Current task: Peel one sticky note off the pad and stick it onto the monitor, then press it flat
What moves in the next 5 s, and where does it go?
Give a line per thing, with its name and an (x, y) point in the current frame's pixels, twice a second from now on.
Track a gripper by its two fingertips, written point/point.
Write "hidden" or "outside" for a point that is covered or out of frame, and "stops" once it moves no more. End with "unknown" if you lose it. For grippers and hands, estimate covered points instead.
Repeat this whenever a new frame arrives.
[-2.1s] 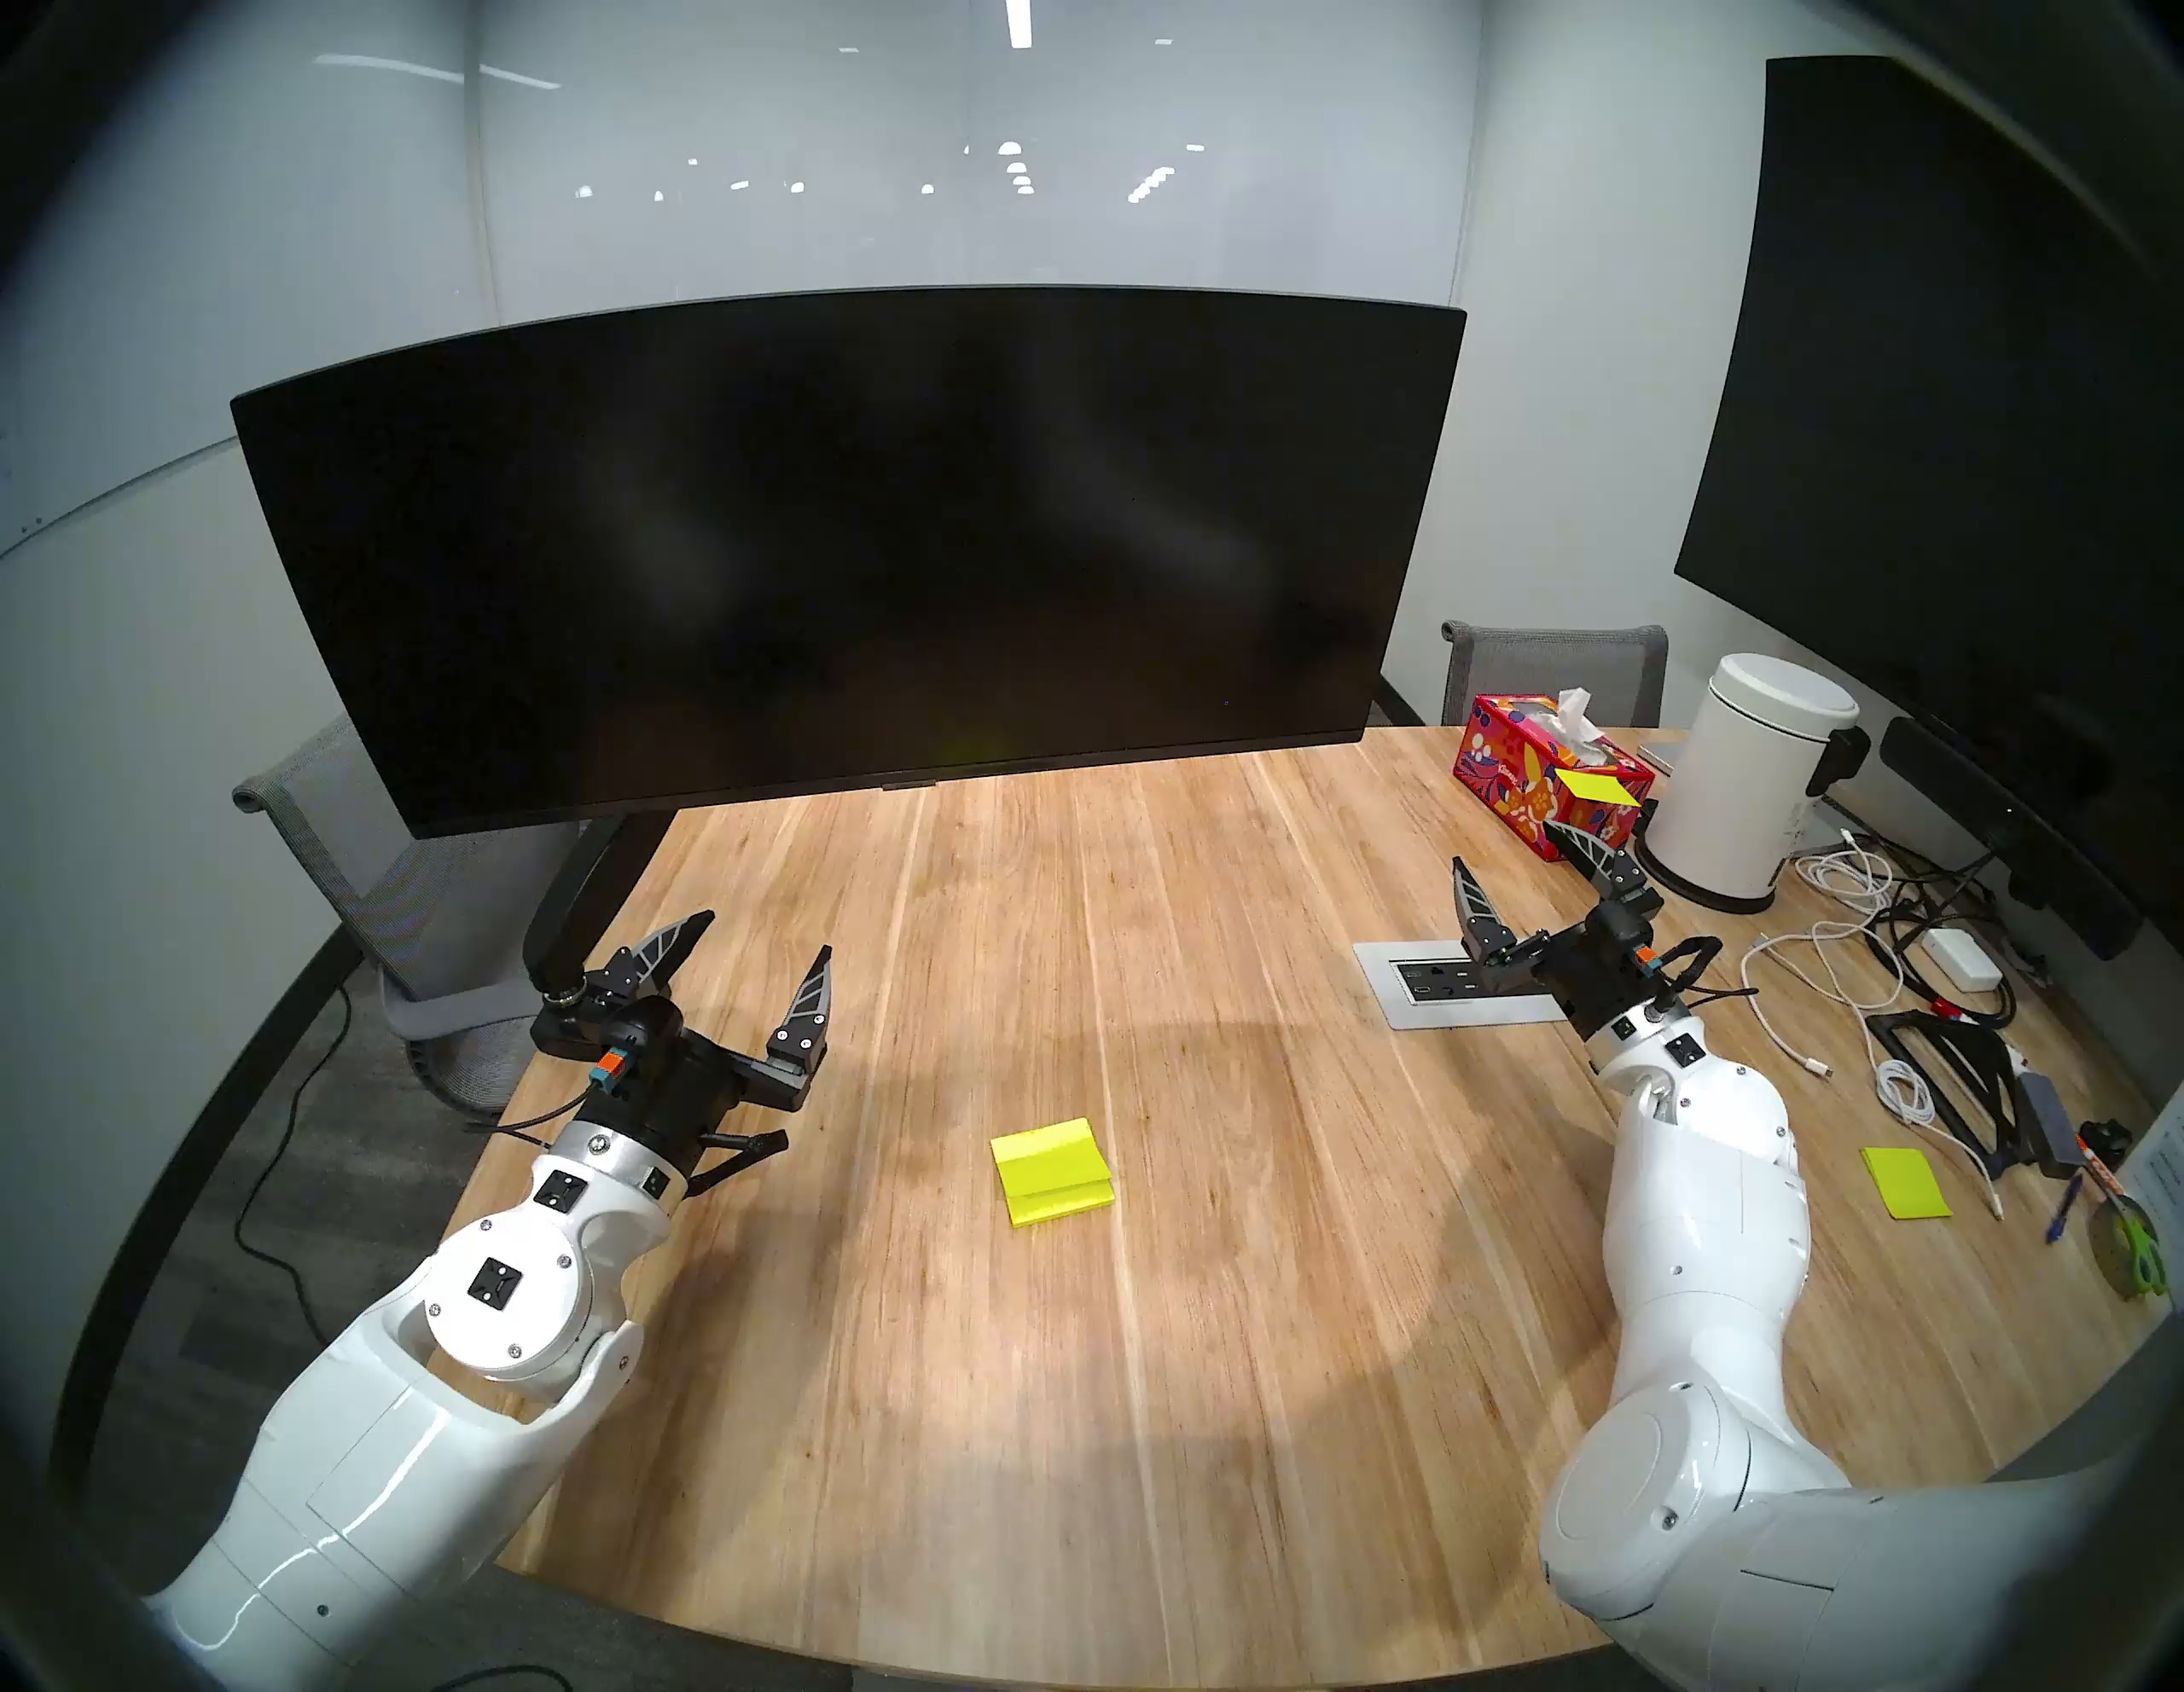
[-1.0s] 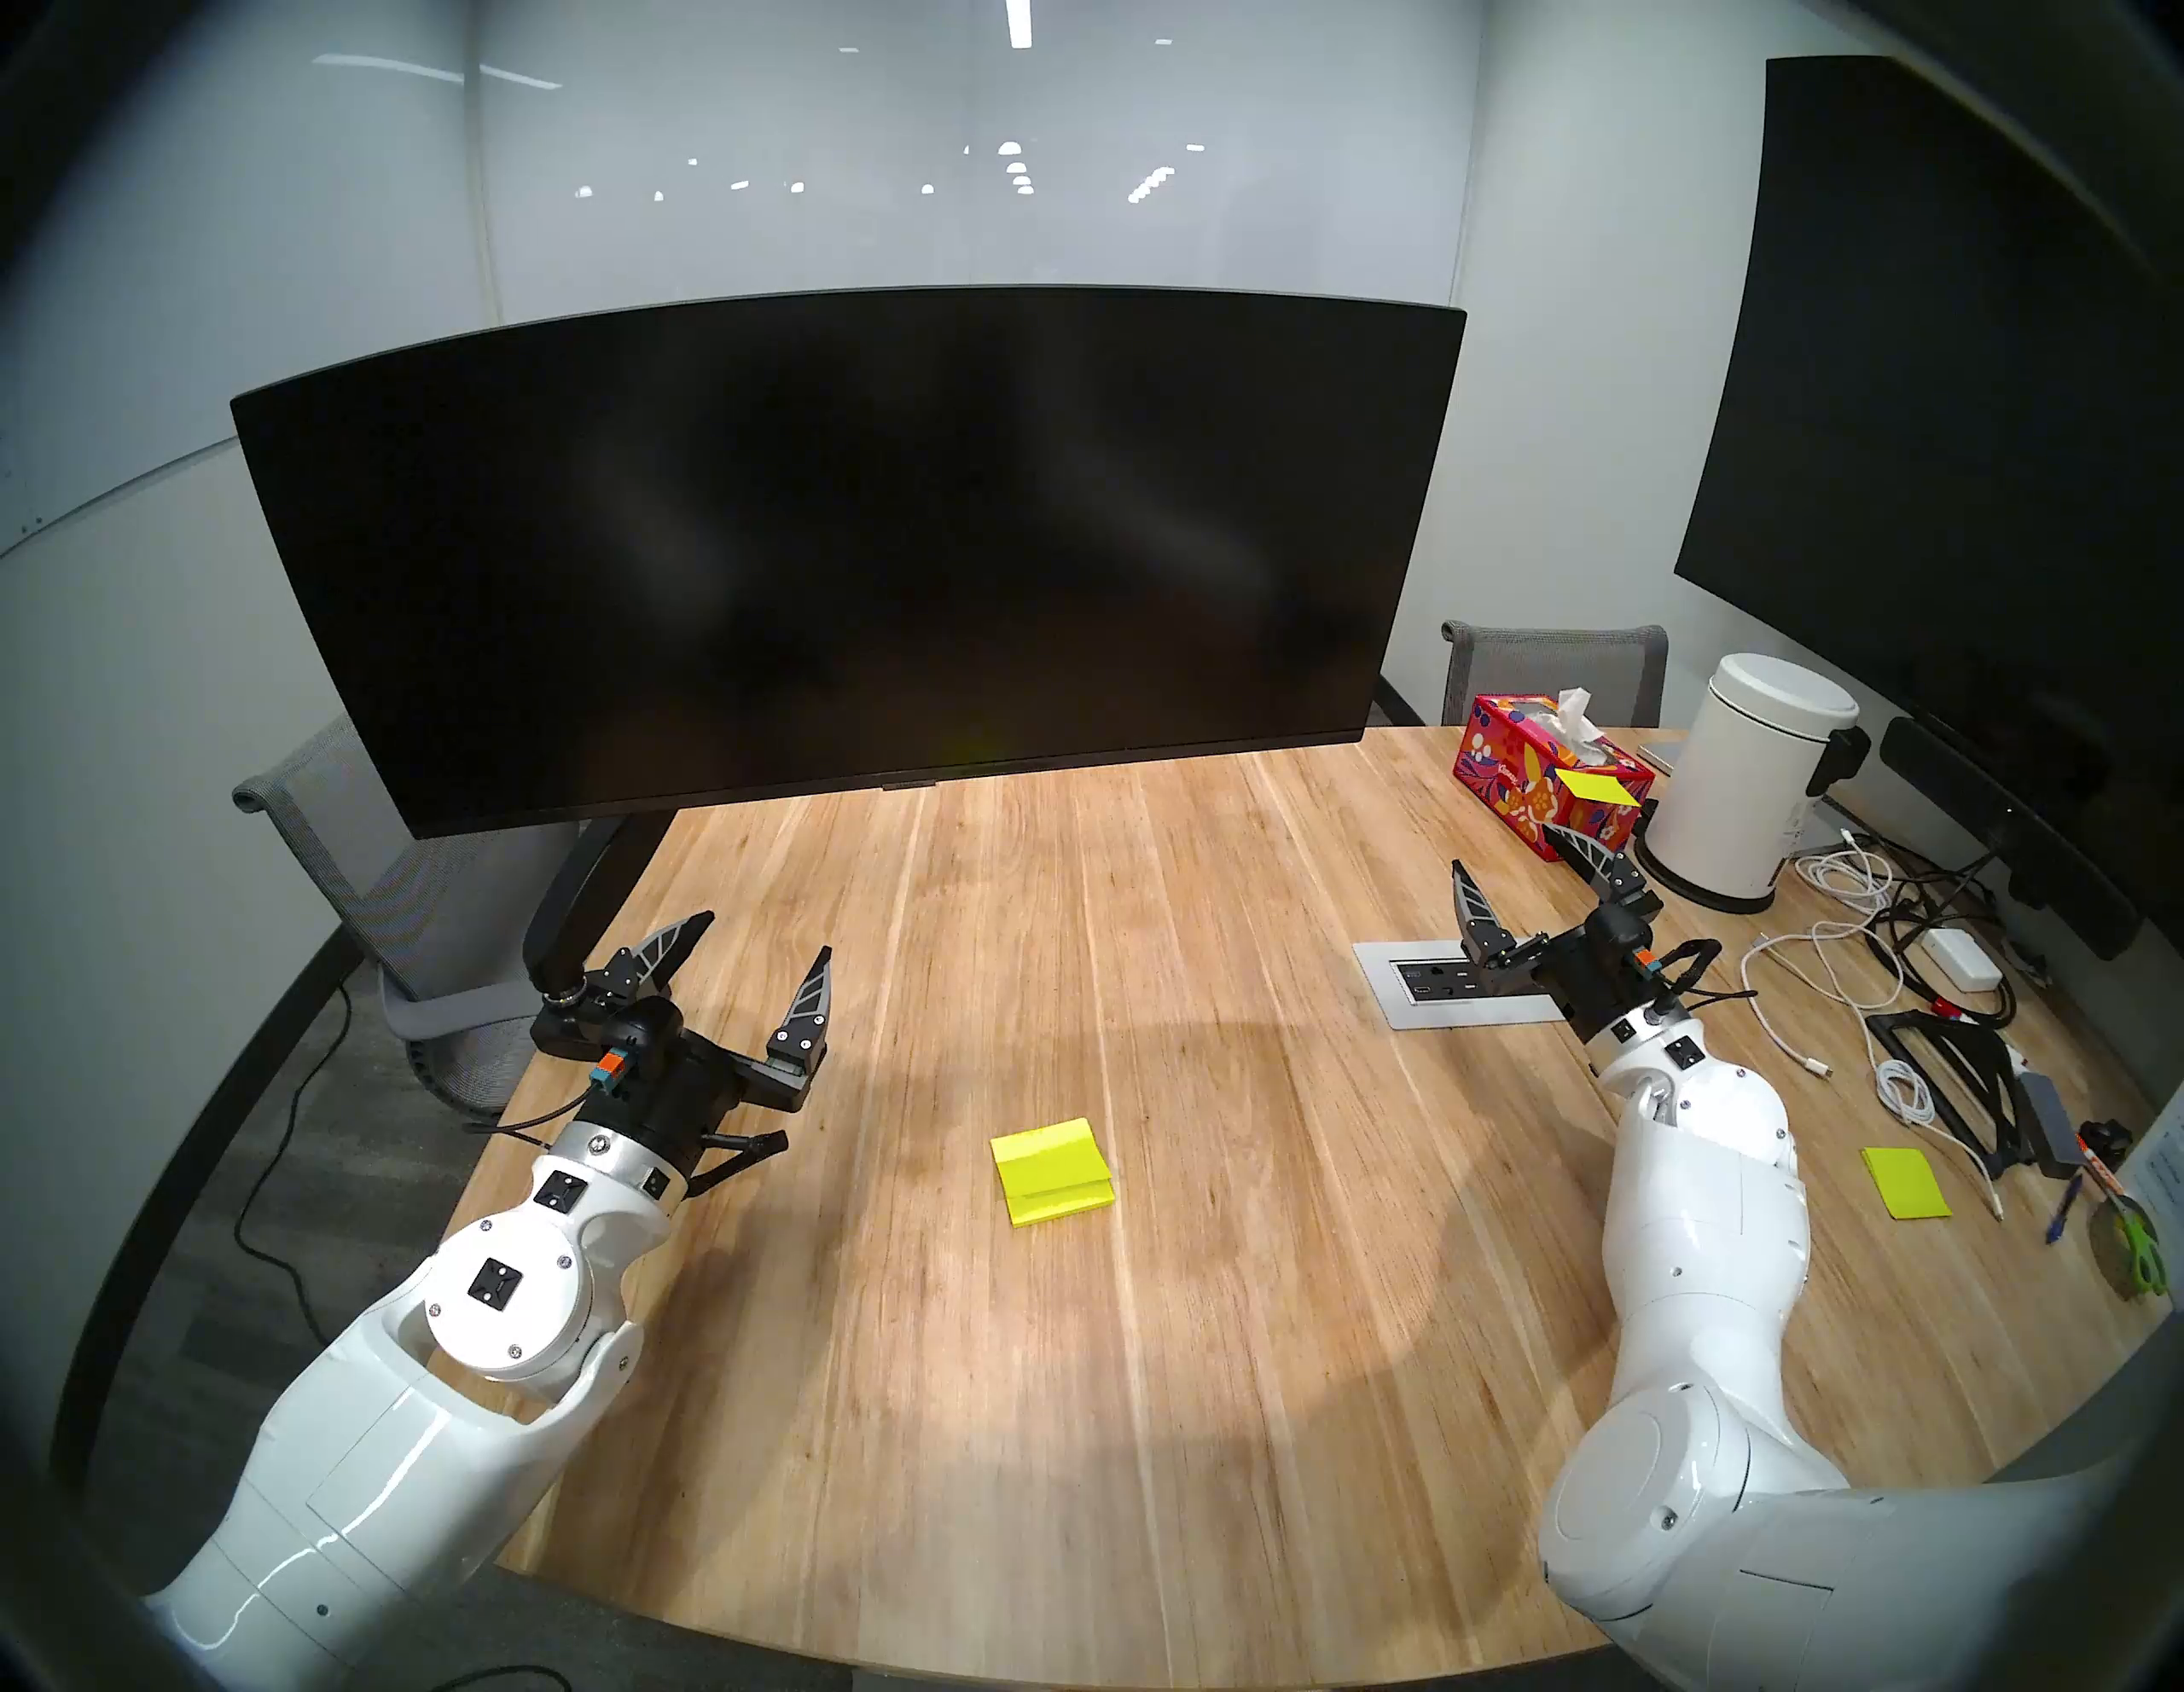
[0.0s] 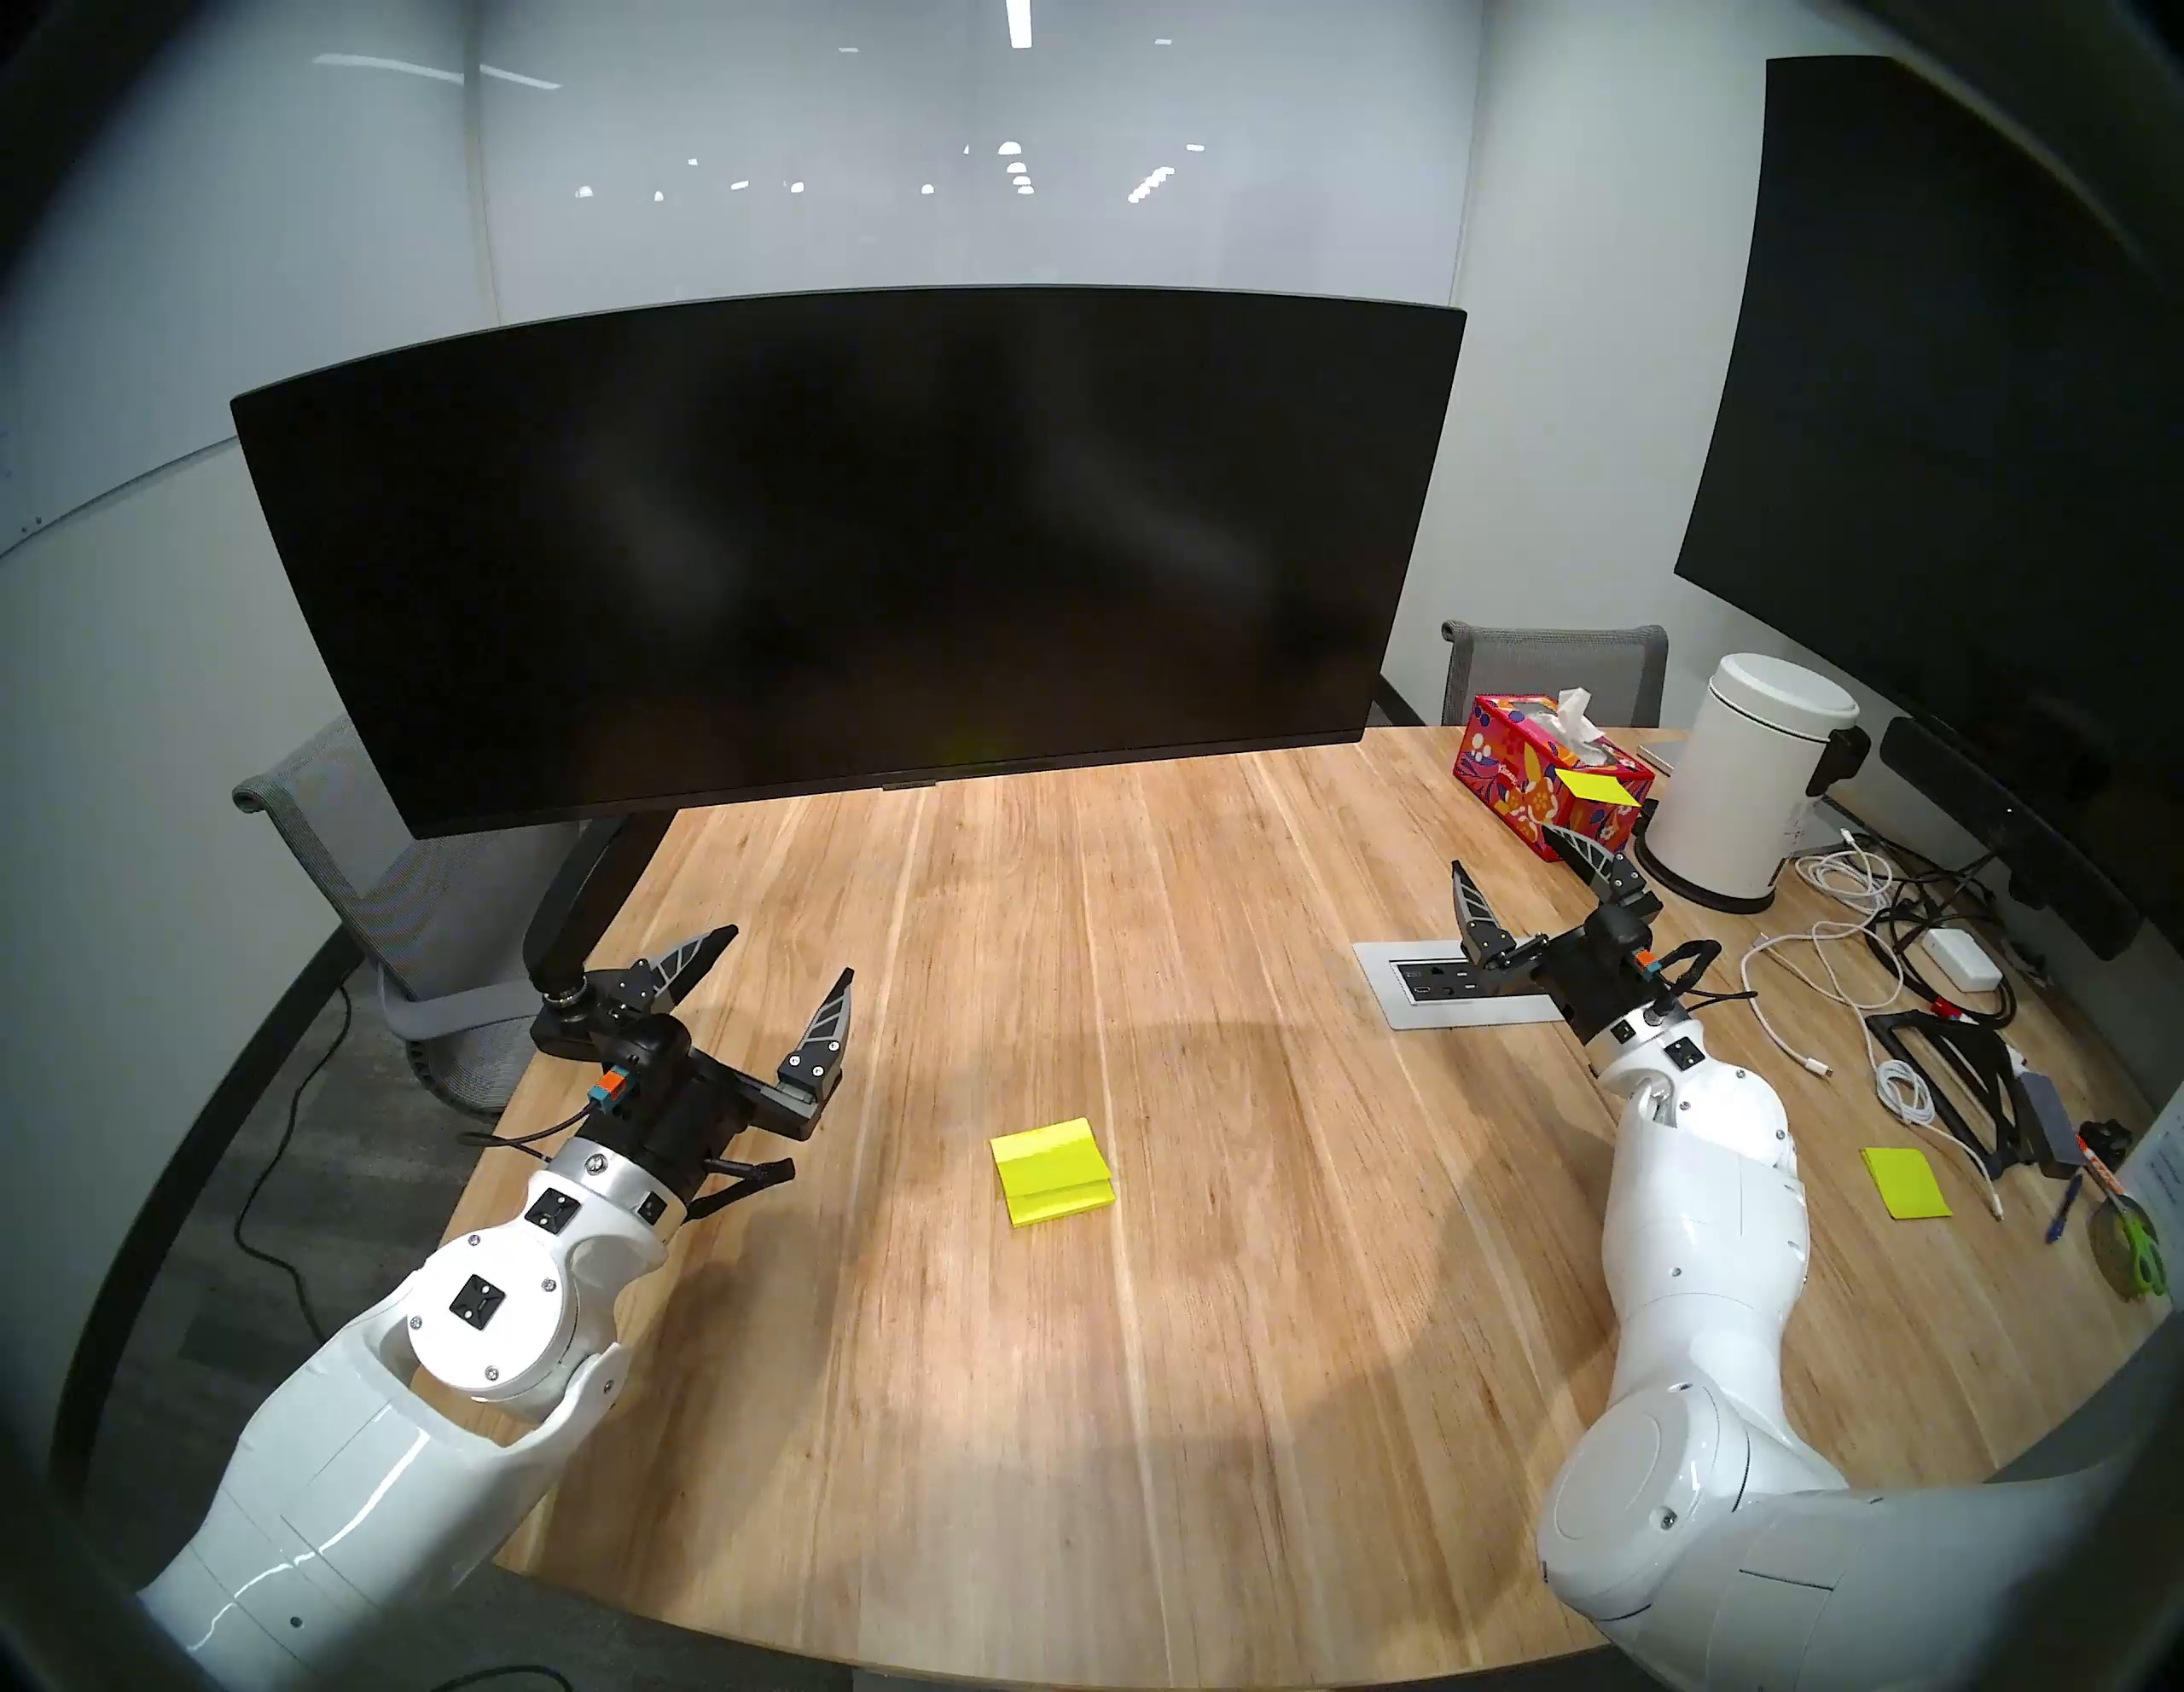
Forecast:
robot's left gripper: (739, 926)/(844, 967) (724, 962)/(827, 1015) (719, 1009)/(808, 1076) (738, 997)/(823, 1072) (736, 978)/(823, 1047) (736, 964)/(827, 1026) (739, 961)/(830, 1026) (753, 958)/(841, 1026) (778, 975)/(862, 1051) (781, 987)/(856, 1070) (808, 1012)/(874, 1102)
robot's right gripper: (1538, 826)/(1455, 863) (1538, 827)/(1454, 864) (1538, 827)/(1454, 864) (1538, 827)/(1454, 865) (1538, 827)/(1454, 865) (1537, 827)/(1454, 865) (1530, 841)/(1447, 891) (1505, 883)/(1422, 947) (1406, 924)/(1338, 1014) (1275, 975)/(1236, 1085) (1227, 997)/(1199, 1110)

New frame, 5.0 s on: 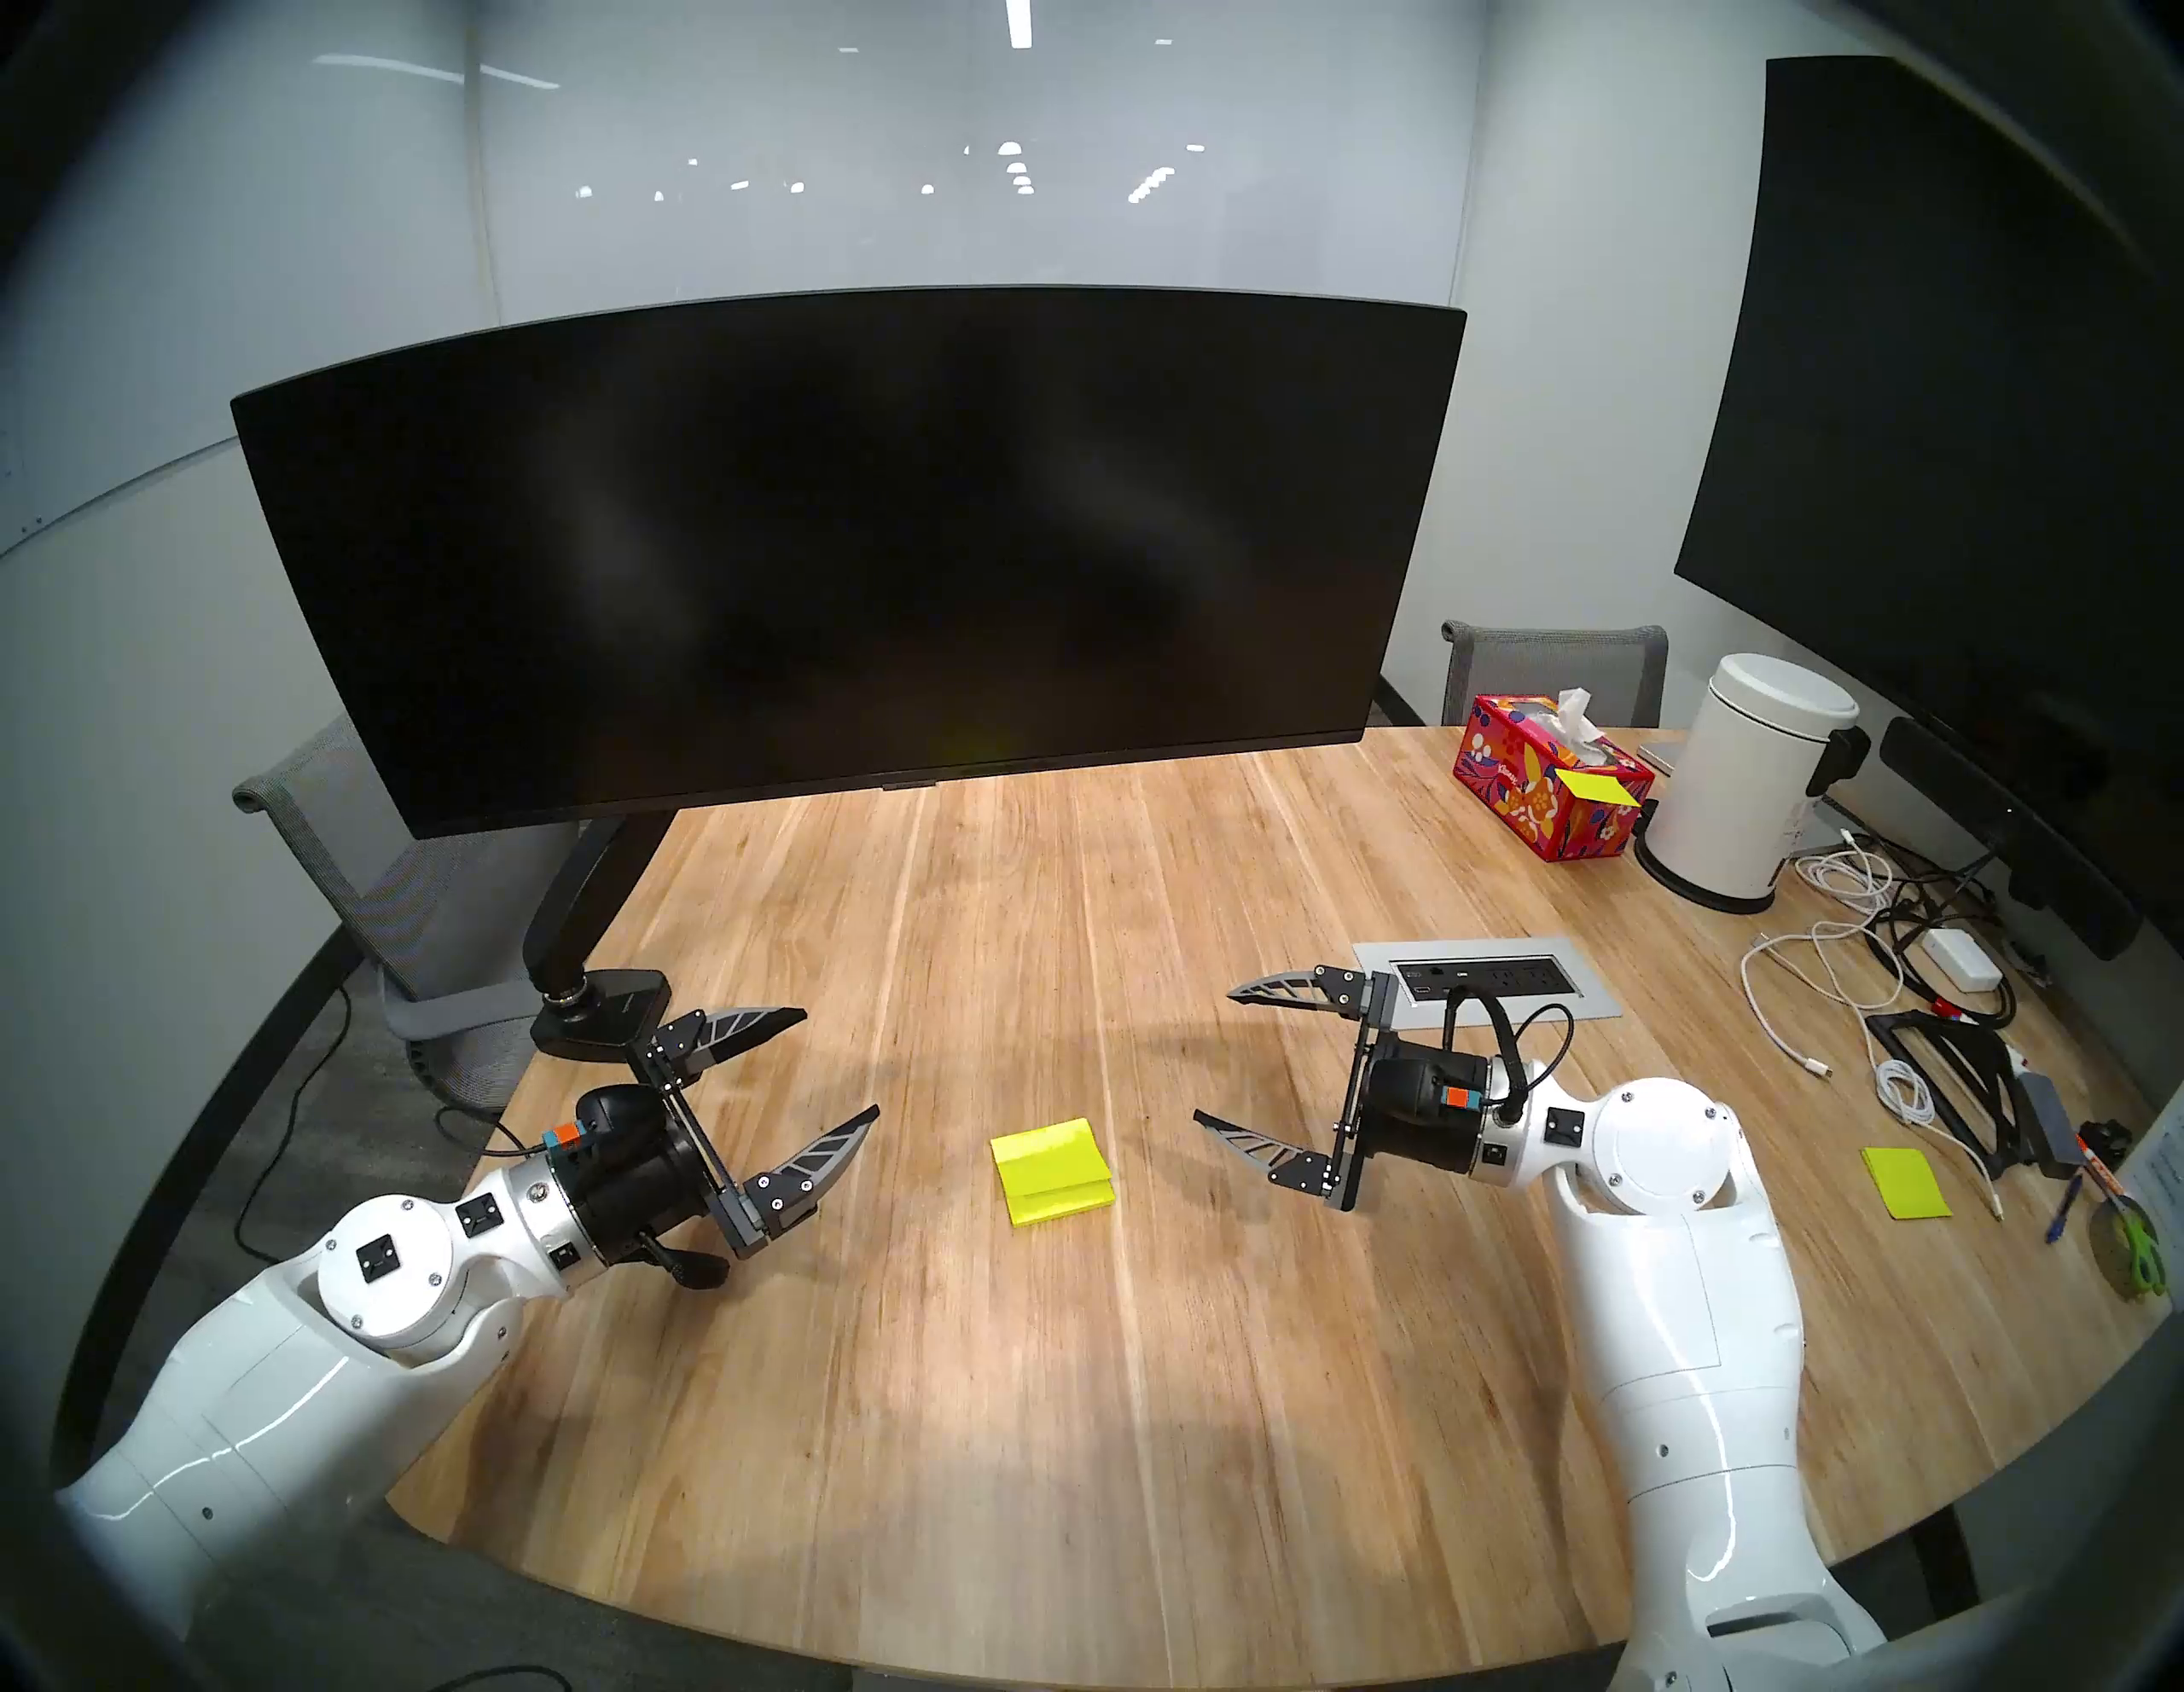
robot's left gripper: (808, 1012)/(874, 1102) (847, 1029)/(896, 1136) (886, 1070)/(921, 1185) (926, 1079)/(951, 1195) (961, 1091)/(971, 1208) (989, 1085)/(998, 1199) (1023, 1104)/(1030, 1218) (1027, 1100)/(1035, 1211) (1016, 1089)/(1026, 1195) (1031, 1079)/(1041, 1185) (1039, 1114)/(1043, 1171)
robot's right gripper: (1227, 997)/(1199, 1110) (1192, 1027)/(1170, 1144) (1212, 1050)/(1191, 1169) (1220, 1059)/(1197, 1179) (1228, 1059)/(1204, 1180) (1237, 1057)/(1212, 1179) (1249, 1069)/(1223, 1192) stops

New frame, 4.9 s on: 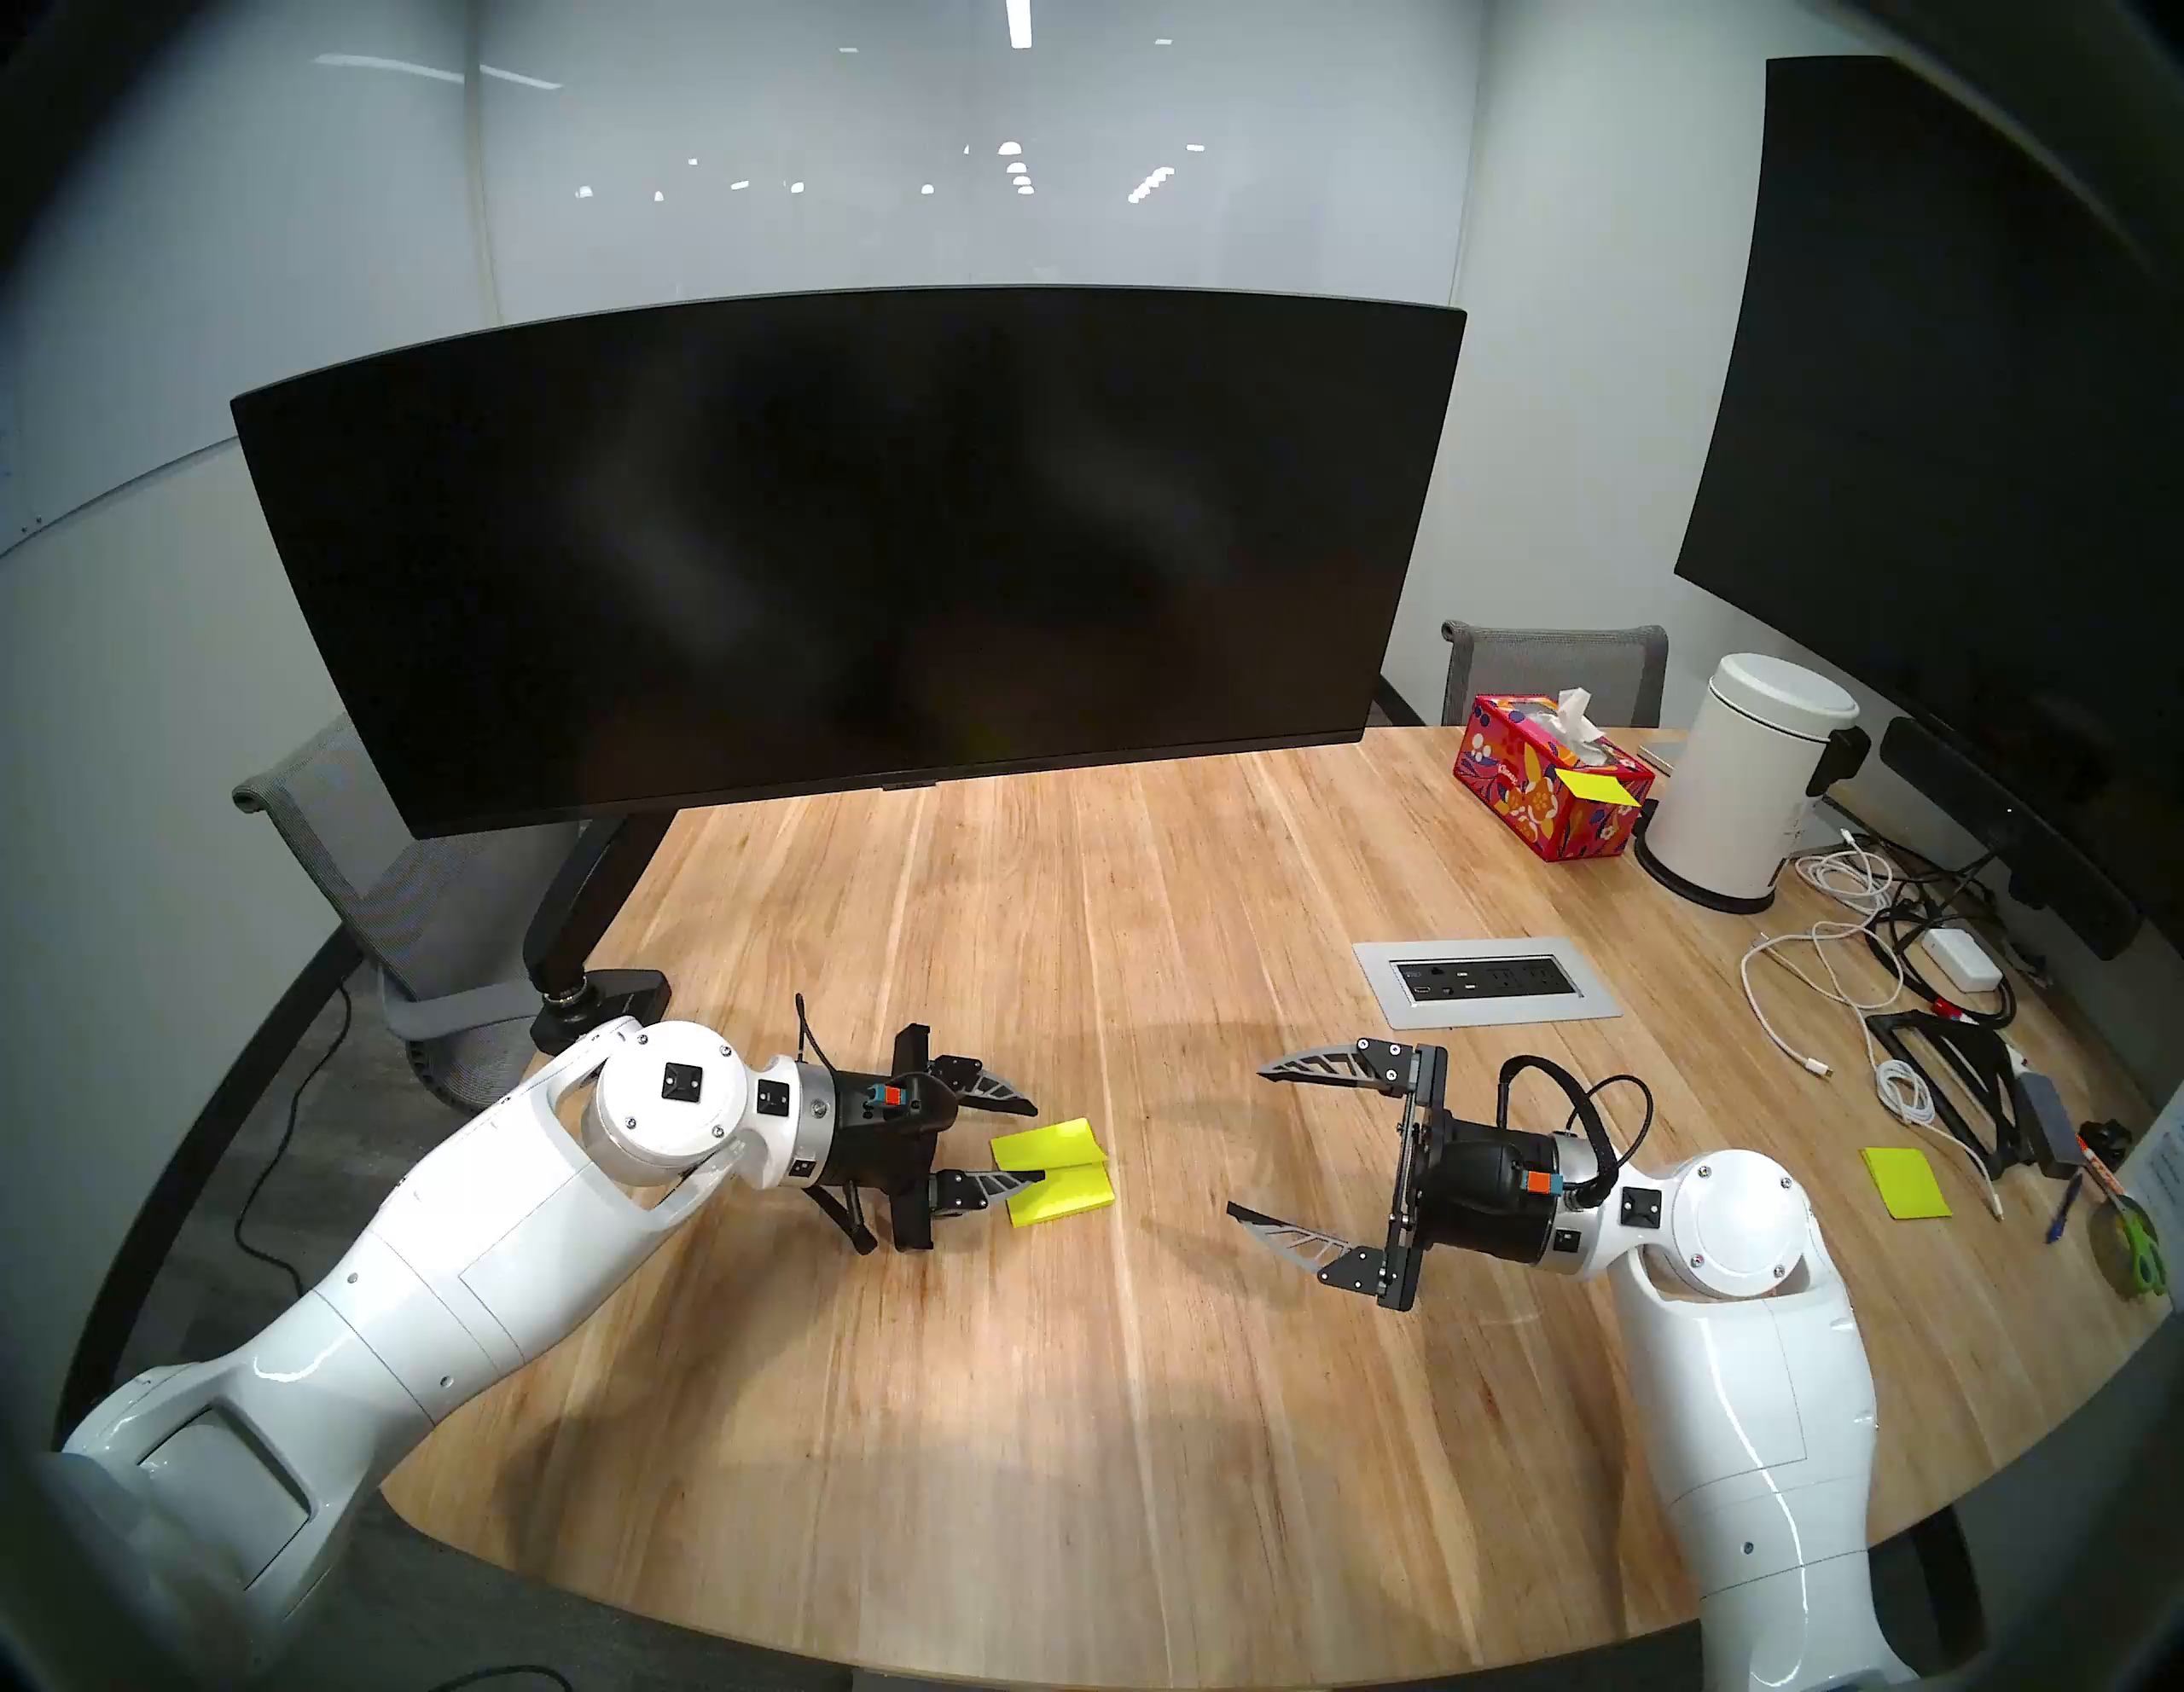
yellow sticky note pad: (1051, 1173) (1054, 1173) (1061, 1173) (1065, 1187) (1068, 1191) (1071, 1194) (1071, 1197) stops
robot's left gripper: (1038, 1111)/(1042, 1167) (1045, 1132)/(1047, 1160) (1051, 1139)/(1051, 1143) (1054, 1155)/(1055, 1159) (1054, 1155)/(1055, 1158) (1057, 1150)/(1058, 1154) (1059, 1155)/(1060, 1159) stops
robot's right gripper: (1257, 1074)/(1231, 1201) (1242, 1089)/(1220, 1217) (1184, 1134)/(1173, 1265) (1127, 1219)/(1126, 1260) (1109, 1277)/(1109, 1282) (1110, 1284)/(1110, 1289) (1131, 1202)/(1141, 1341) (1131, 1209)/(1143, 1349) (1112, 1205)/(1122, 1347) (1072, 1281)/(1073, 1303) (1047, 1307)/(1048, 1312)

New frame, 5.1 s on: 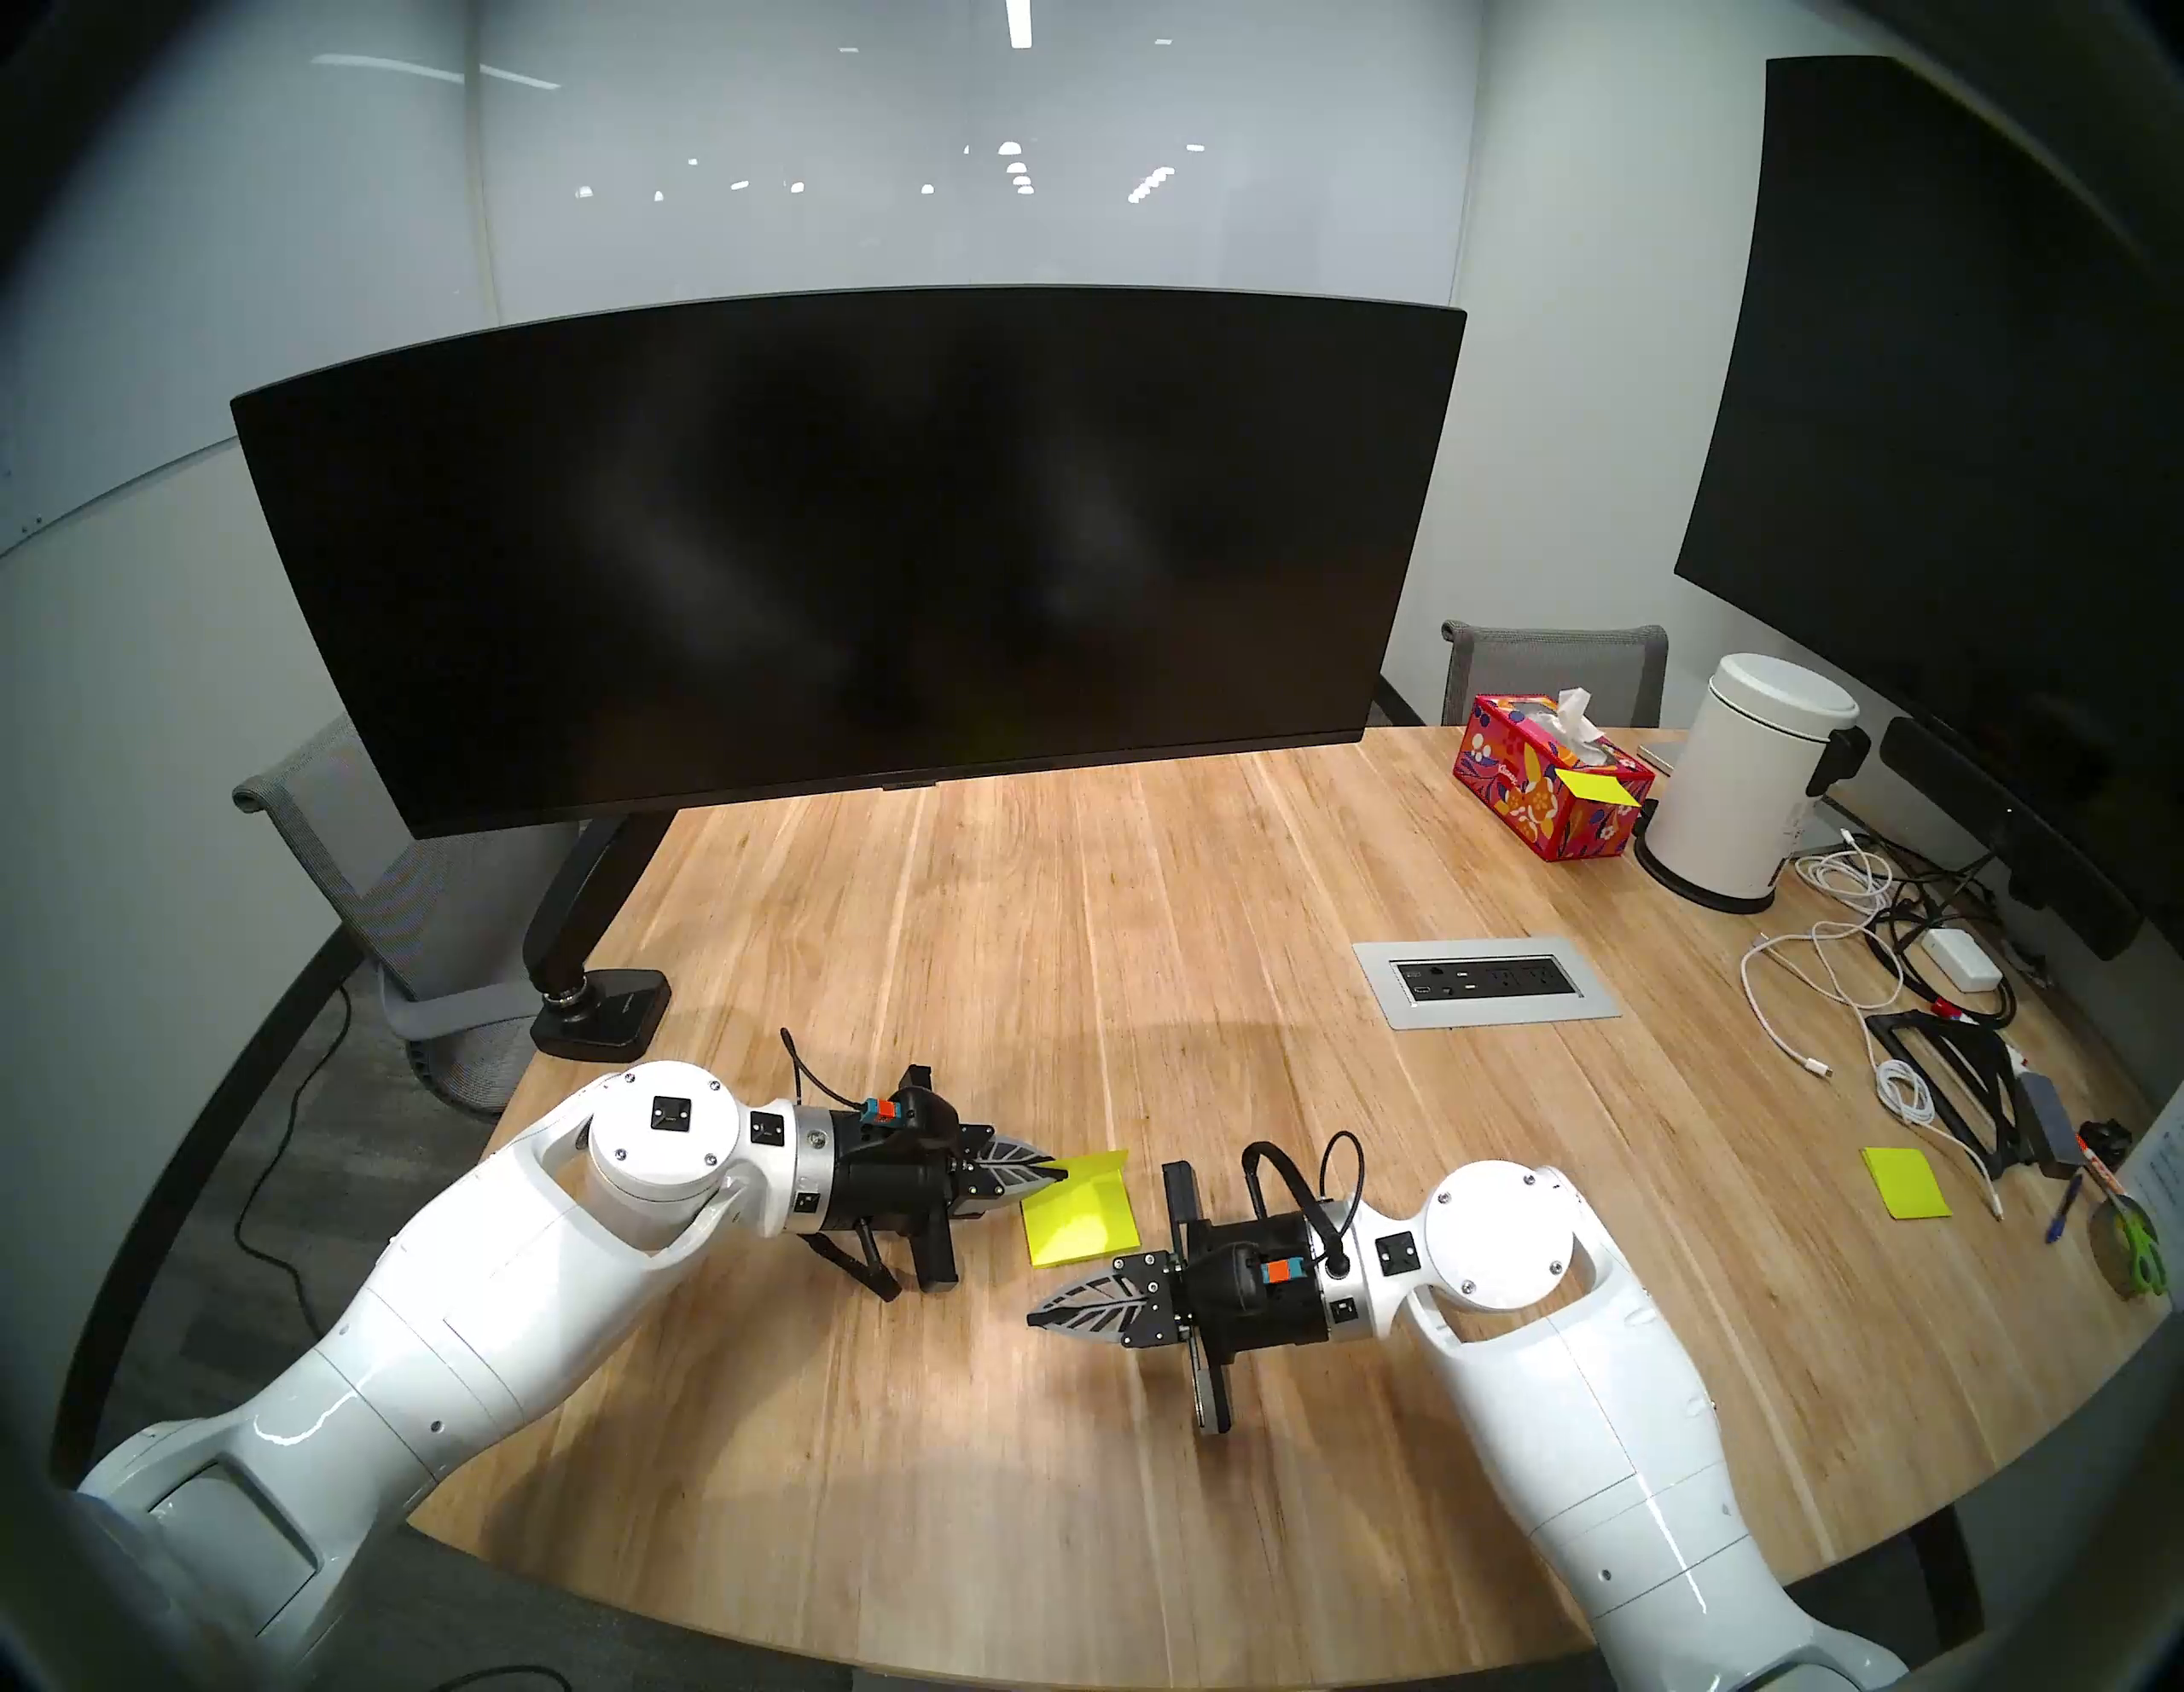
single yellow sticky note: (1075, 1170) (1072, 1178) (1070, 1186) (1068, 1190) (1068, 1188) (1069, 1185) (1072, 1179) (1074, 1172) (1052, 1148) (1014, 1112) (979, 1050)
robot's left gripper: (1062, 1166)/(1063, 1170) (1060, 1176)/(1061, 1180) (1058, 1187)/(1059, 1190) (1054, 1181)/(1055, 1185) (1055, 1179)/(1056, 1183) (1058, 1179)/(1059, 1183) (1061, 1170)/(1062, 1174) (1080, 1169)/(1081, 1174) (1030, 1138)/(1030, 1143) (1004, 1127)/(1003, 1131) (973, 1074)/(973, 1078)
robot's right gripper: (1037, 1310)/(1038, 1315) (1020, 1271)/(1020, 1276) (1031, 1248)/(1032, 1252) (1059, 1249)/(1059, 1254) (1061, 1261)/(1061, 1266) (1056, 1270)/(1057, 1274) (1055, 1266)/(1056, 1271) (1061, 1235)/(1061, 1240) (1083, 1187)/(1083, 1192) (1094, 1119)/(1094, 1123) (1102, 1090)/(1102, 1094)

